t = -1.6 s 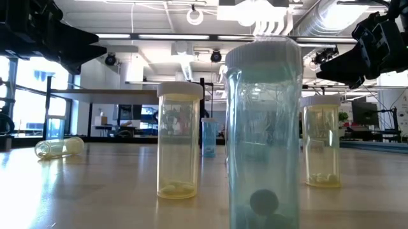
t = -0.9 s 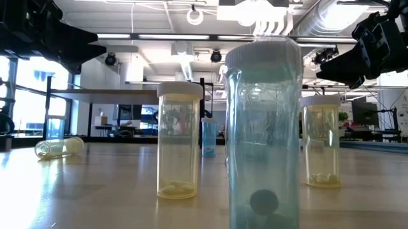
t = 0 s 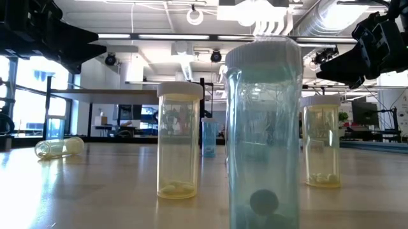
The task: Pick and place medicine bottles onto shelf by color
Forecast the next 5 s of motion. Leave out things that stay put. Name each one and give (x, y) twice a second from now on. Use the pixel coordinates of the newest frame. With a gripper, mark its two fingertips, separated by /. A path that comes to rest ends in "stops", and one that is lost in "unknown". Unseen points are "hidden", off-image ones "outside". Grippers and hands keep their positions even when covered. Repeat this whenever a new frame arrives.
robot's left gripper: (106, 49)/(99, 38) (106, 49)/(99, 39) (107, 52)/(102, 42) (107, 53)/(103, 42) (107, 36)/(101, 21) (110, 28)/(104, 13) (113, 46)/(105, 33) (82, 79)/(70, 69) (69, 91)/(57, 85) (67, 110)/(55, 109) (65, 118)/(55, 120)
robot's right gripper: (318, 70)/(315, 77) (318, 70)/(315, 77) (318, 70)/(315, 77) (318, 69)/(315, 77) (315, 45)/(312, 50) (316, 56)/(312, 62) (317, 60)/(313, 66) (318, 66)/(314, 72) (318, 67)/(314, 73) stops

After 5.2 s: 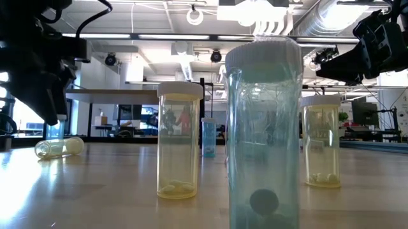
blue medicine bottle with white cap: (55, 132) (55, 132) (69, 111) (93, 79) (114, 50) (116, 54) (119, 70) (120, 80) (135, 78) (127, 77) (142, 79)
robot's left gripper: (65, 121)/(55, 124) (62, 123)/(57, 125) (63, 120)/(58, 122) (100, 67)/(99, 66) (120, 40)/(122, 41) (111, 48)/(116, 49) (120, 70)/(126, 70) (116, 76)/(122, 76) (131, 74)/(137, 73) (123, 73)/(129, 74) (133, 80)/(139, 80)

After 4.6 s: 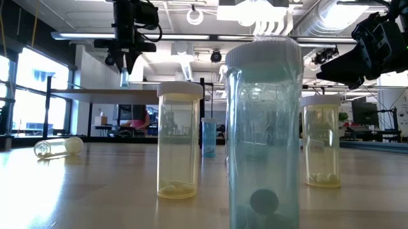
blue medicine bottle with white cap: (124, 78) (146, 79) (171, 76) (176, 74) (171, 80) (164, 85) stops
robot's left gripper: (121, 73)/(127, 74) (140, 79)/(146, 79) (169, 72)/(174, 71) (174, 63)/(179, 61) (173, 81)/(177, 80) (160, 81)/(165, 81) (160, 81)/(164, 82) (159, 82)/(164, 82) (161, 86)/(166, 87) stops

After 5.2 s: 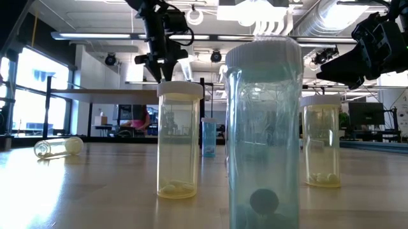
robot's left gripper: (160, 84)/(168, 84) (161, 72)/(168, 71) (161, 47)/(167, 44) (171, 49)/(175, 43) (173, 35)/(175, 25) (168, 35)/(166, 24) (171, 40)/(171, 30) (171, 46)/(171, 36) (168, 55)/(168, 45) stops
robot's right gripper: (318, 71)/(315, 78) (318, 71)/(315, 78) (318, 71)/(315, 78) (319, 65)/(314, 73) (318, 53)/(313, 64) (321, 31)/(314, 44) (321, 14)/(315, 25) (300, 13)/(301, 20) (287, 26)/(292, 30) (283, 49)/(288, 53) (262, 86)/(264, 88)

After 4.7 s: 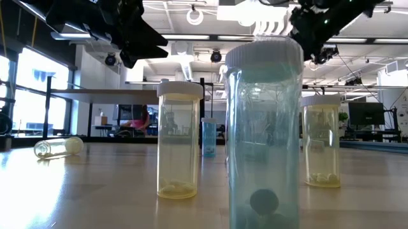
blue medicine bottle with white cap: hidden hidden hidden hidden hidden hidden hidden hidden hidden (205, 64) (196, 78)
robot's left gripper: (168, 55)/(168, 45) (168, 55)/(168, 45) (168, 54)/(168, 45) (169, 52)/(169, 42) (169, 52)/(169, 42) (168, 54)/(168, 44) (161, 56)/(160, 47) (155, 63)/(156, 55) stops
robot's right gripper: (275, 64)/(280, 68) (253, 97)/(255, 99) (239, 112)/(242, 112) (235, 127)/(239, 127) (235, 127)/(237, 127) (235, 126)/(237, 126) (235, 94)/(238, 95) (234, 46)/(236, 49) (218, 37)/(221, 39) (199, 59)/(202, 61) (191, 72)/(194, 73)

